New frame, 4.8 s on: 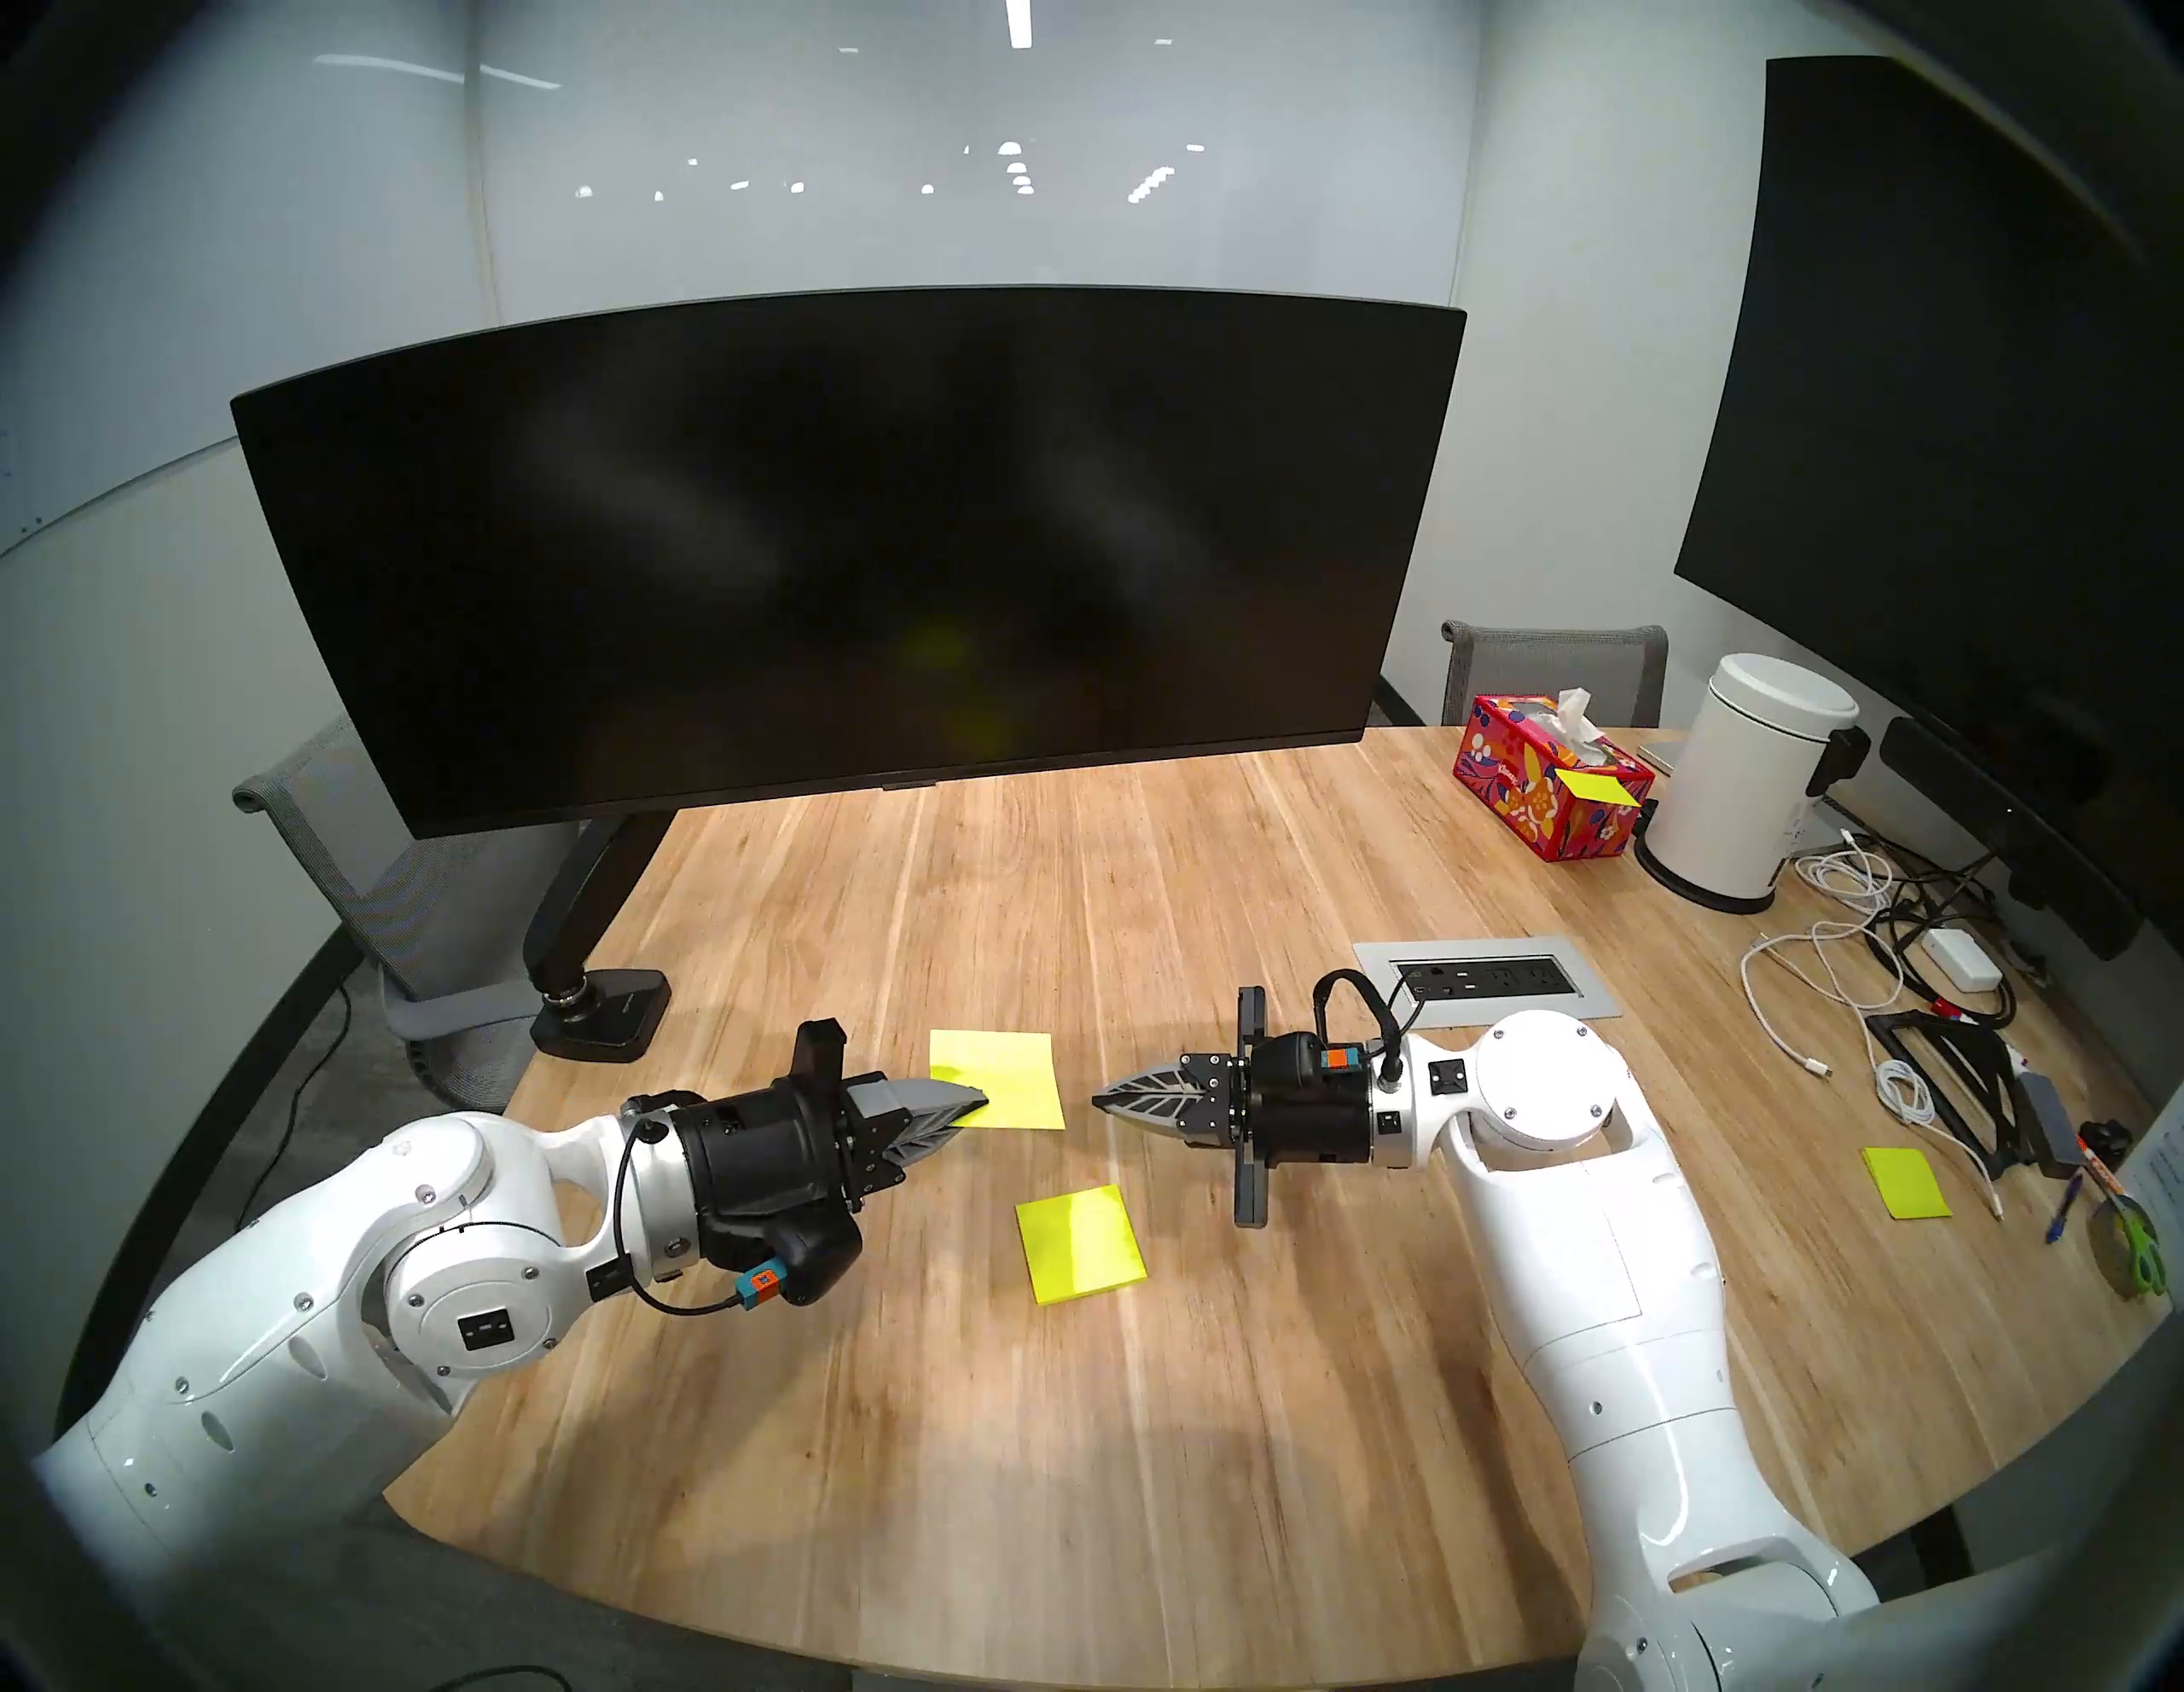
single yellow sticky note: (993, 1078) (959, 1008) (940, 940) (934, 903) (919, 909) (930, 911) (955, 896) (956, 864) (953, 842) (954, 824) (955, 805)
robot's left gripper: (986, 1097)/(985, 1100) (942, 1042)/(942, 1045) (939, 943)/(939, 946) (949, 953)/(951, 955) (900, 910)/(900, 912) (913, 925)/(912, 928) (949, 920)/(949, 922) (952, 883)/(951, 885) (943, 857)/(943, 858) (946, 844)/(946, 845) (947, 820)/(947, 821)
robot's right gripper: (1100, 1097)/(1099, 1101) (1101, 1091)/(1101, 1095) (1097, 1092)/(1097, 1097) (1094, 1085)/(1094, 1090) (1095, 1077)/(1095, 1081) (1103, 1073)/(1102, 1077) (1109, 1073)/(1108, 1078) (1111, 1074)/(1110, 1078) (1108, 1077)/(1108, 1082) (1111, 1076)/(1111, 1080) (1104, 1030)/(1103, 1034)

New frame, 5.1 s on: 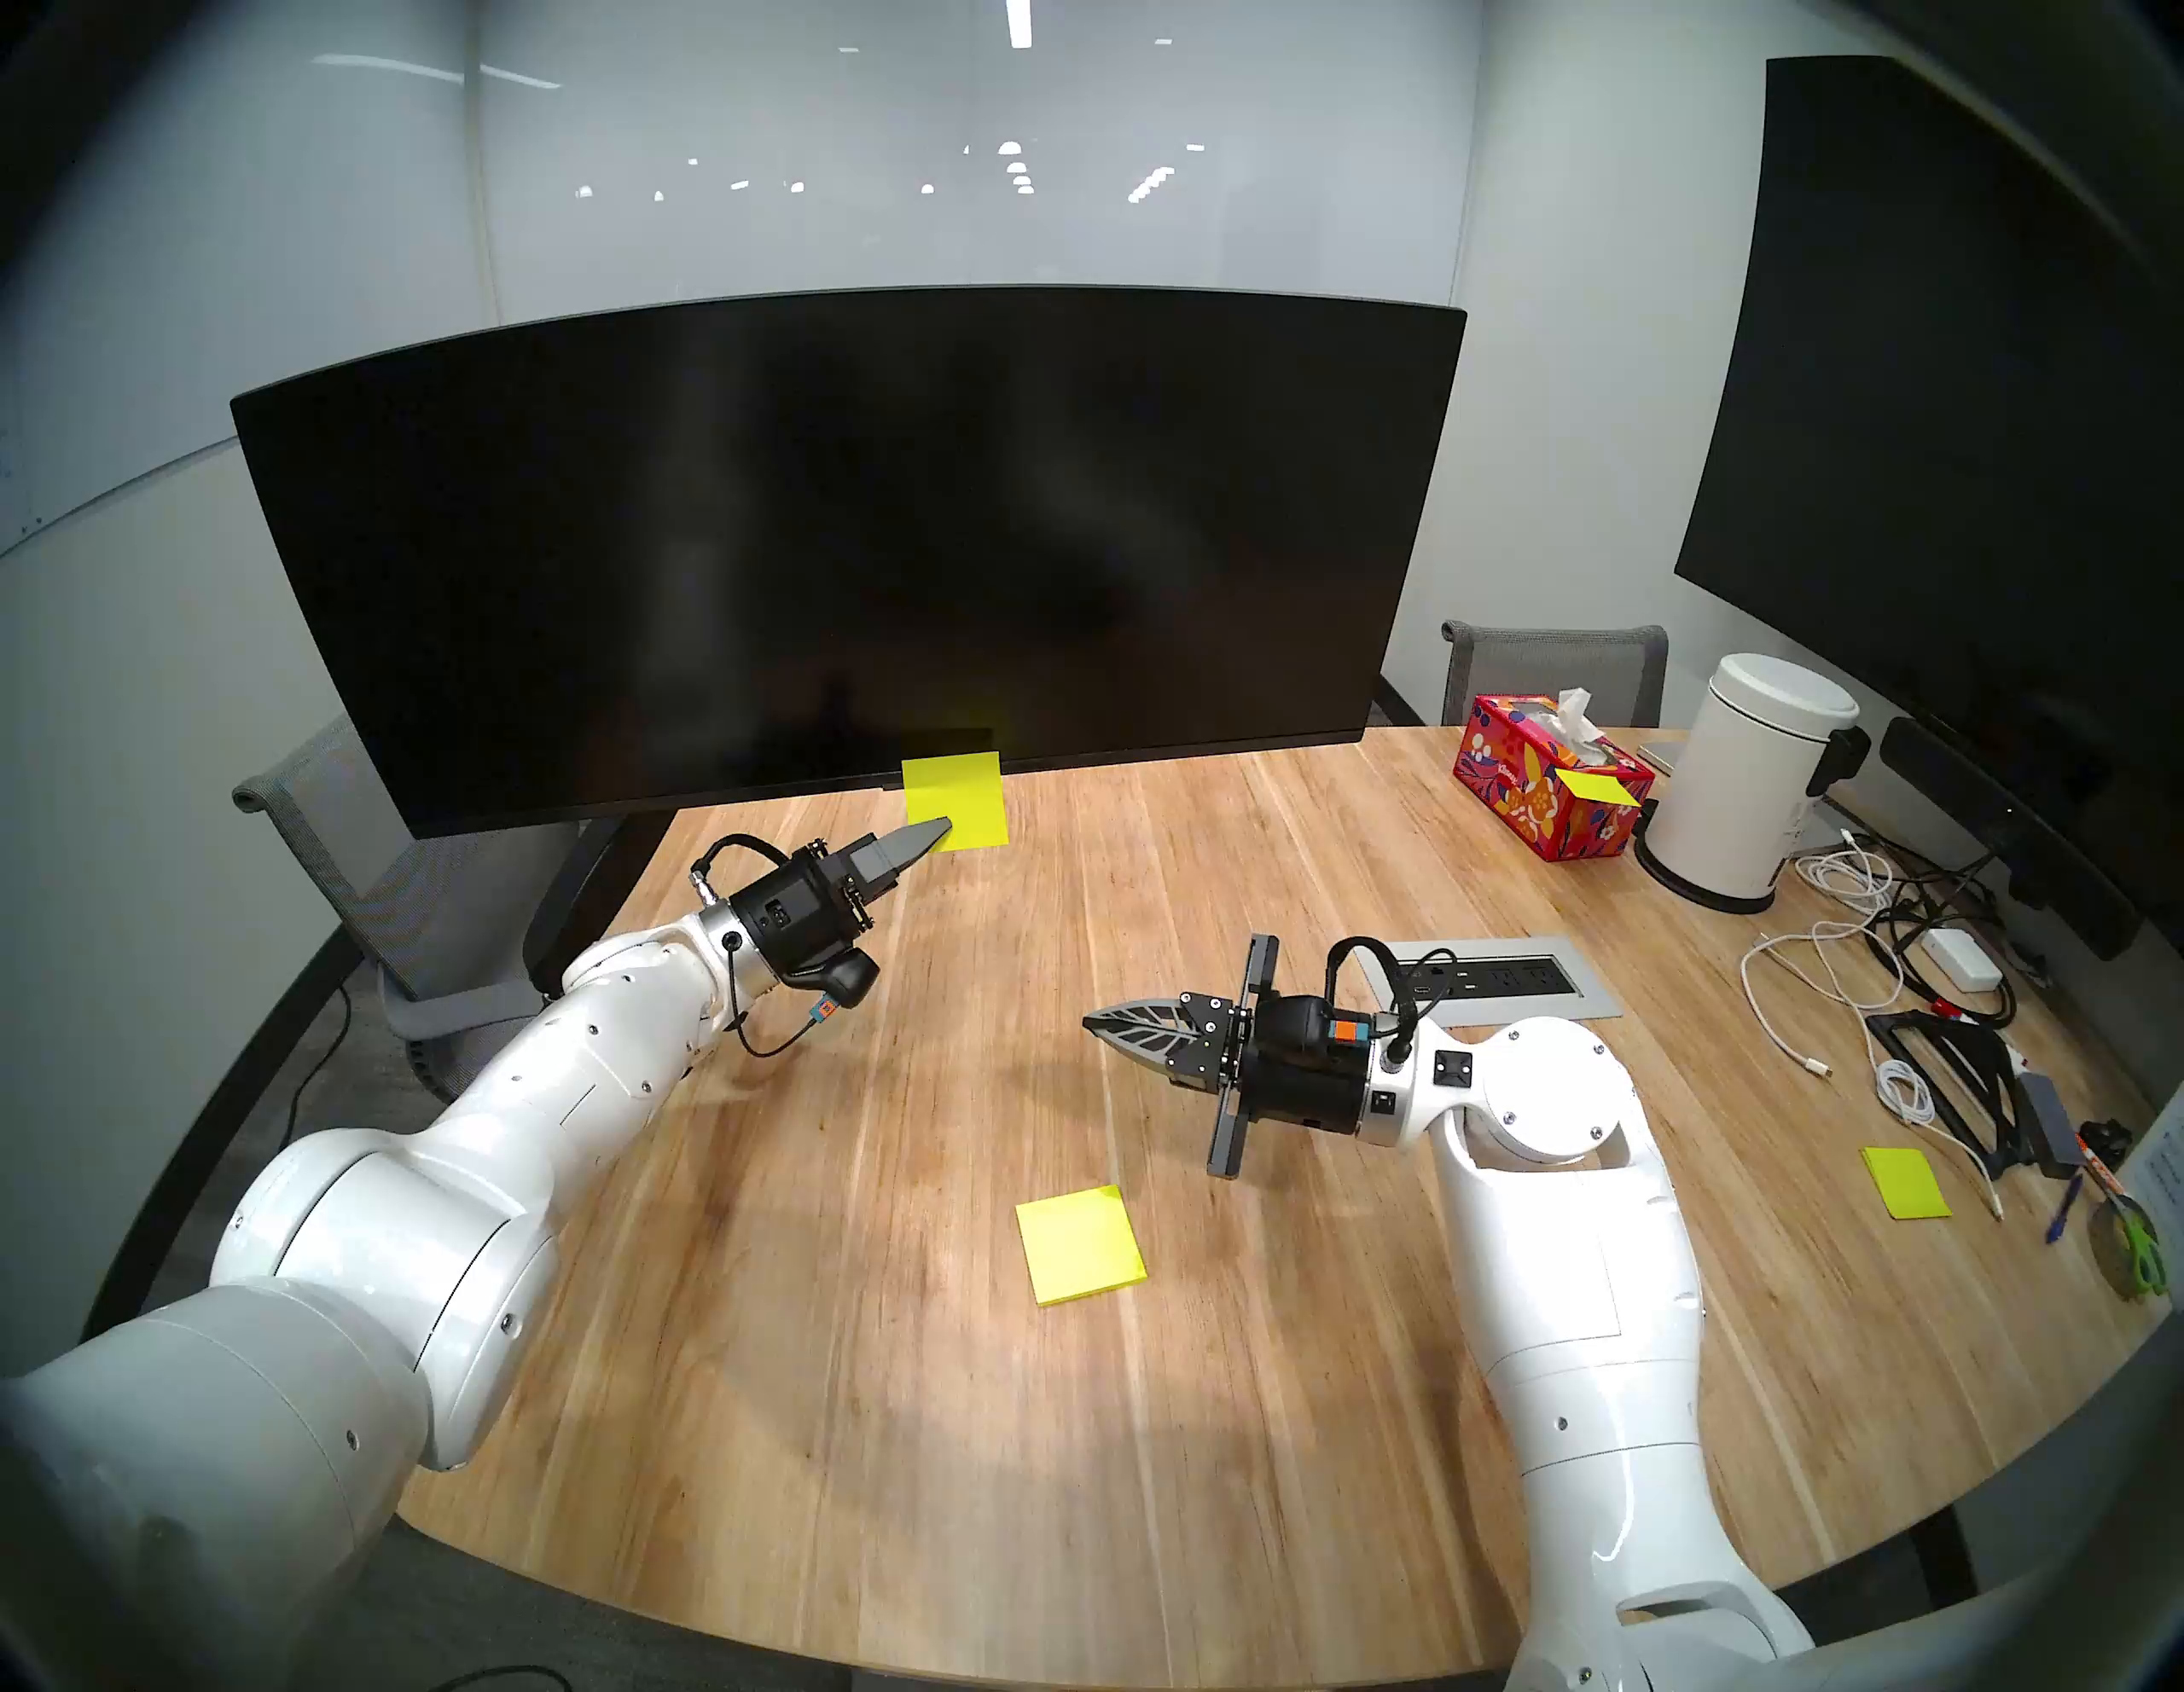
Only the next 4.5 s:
robot's right gripper: (1090, 1019)/(1089, 1023) (1040, 969)/(1038, 973) (981, 891)/(979, 895) (921, 843)/(919, 846) (891, 814)/(889, 818) (876, 790)/(874, 794) (863, 784)/(861, 788) (867, 821)/(865, 825) (879, 786)/(877, 789) (876, 774)/(874, 777)

